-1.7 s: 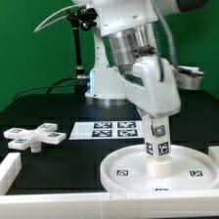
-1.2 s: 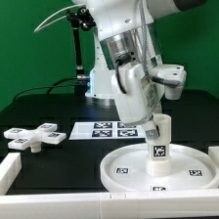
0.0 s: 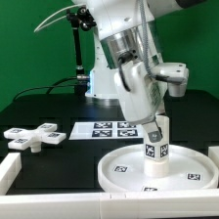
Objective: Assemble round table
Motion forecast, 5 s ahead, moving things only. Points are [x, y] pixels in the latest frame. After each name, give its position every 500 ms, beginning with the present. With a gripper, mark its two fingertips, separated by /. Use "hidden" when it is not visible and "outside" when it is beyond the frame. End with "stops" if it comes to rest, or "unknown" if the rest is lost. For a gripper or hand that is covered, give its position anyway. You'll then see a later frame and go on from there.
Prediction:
gripper: [162, 126]/[158, 139] [155, 126]/[169, 135] [146, 128]/[174, 131] [140, 130]/[178, 128] [141, 132]/[182, 126] [143, 135]/[180, 125] [148, 138]/[173, 125] [154, 141]/[166, 126] [162, 142]/[158, 128] [161, 142]/[151, 128] [157, 140]/[151, 131]

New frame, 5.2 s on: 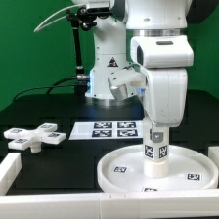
gripper: [156, 140]/[151, 131] [148, 140]/[154, 131] [144, 139]/[159, 132] [143, 137]/[164, 133] [145, 136]/[170, 134] [146, 135]/[171, 135] [152, 132]/[171, 137] [158, 131]/[172, 138] [160, 131]/[171, 138] [156, 130]/[182, 139] [148, 132]/[185, 134]

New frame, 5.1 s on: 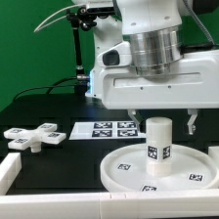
white cylindrical table leg: [159, 140] [159, 140] [159, 140] [159, 140] [159, 140] [159, 140] [159, 140] [160, 141] [160, 141] [156, 142] [155, 142]
gripper: [147, 132]/[185, 133] [145, 135]/[185, 131] [151, 137]/[186, 128] [152, 139]/[181, 128] [157, 141]/[170, 127] [161, 143]/[161, 128] [166, 143]/[155, 128] [168, 143]/[151, 129] [163, 140]/[154, 131] [153, 141]/[152, 132] [148, 140]/[157, 132]

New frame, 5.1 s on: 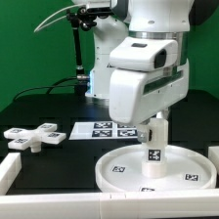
white cylindrical table leg: [155, 142] [156, 142] [159, 142] stops
white round tabletop: [156, 172] [157, 172] [159, 172] stops
gripper: [147, 140]/[158, 132] [146, 138]/[165, 133] [146, 137]/[169, 134] [147, 135]/[173, 136] [149, 134]/[173, 137] [153, 133]/[172, 138] [157, 132]/[170, 139] [155, 130]/[175, 141] [152, 113]/[181, 118] [146, 110]/[174, 114] [140, 112]/[175, 112]

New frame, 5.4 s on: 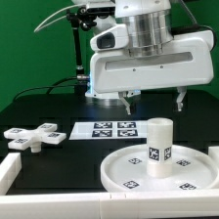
gripper: [136, 114]/[173, 111] [94, 120]/[129, 114] [80, 119]/[116, 113] [44, 123]/[77, 116] [34, 124]/[66, 117] [27, 125]/[60, 120] [22, 127]/[54, 122] [16, 130]/[48, 124] [18, 132]/[49, 126] [19, 134]/[49, 128] [19, 136]/[50, 129]

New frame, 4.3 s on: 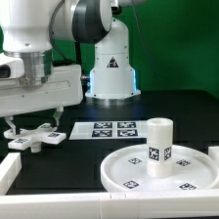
white cross-shaped table base: [35, 137] [35, 137] [35, 137] [35, 137] [37, 136] [44, 132] [75, 119] [98, 113] [118, 105] [142, 94] [157, 91]
gripper: [18, 133]/[49, 127] [19, 135]/[50, 129] [19, 137]/[50, 130] [20, 140]/[50, 133] [25, 139]/[46, 135] [28, 138]/[49, 134] [69, 120]/[91, 116] [88, 118]/[110, 114] [109, 102]/[132, 98] [120, 101]/[143, 96] [146, 96]/[169, 90]

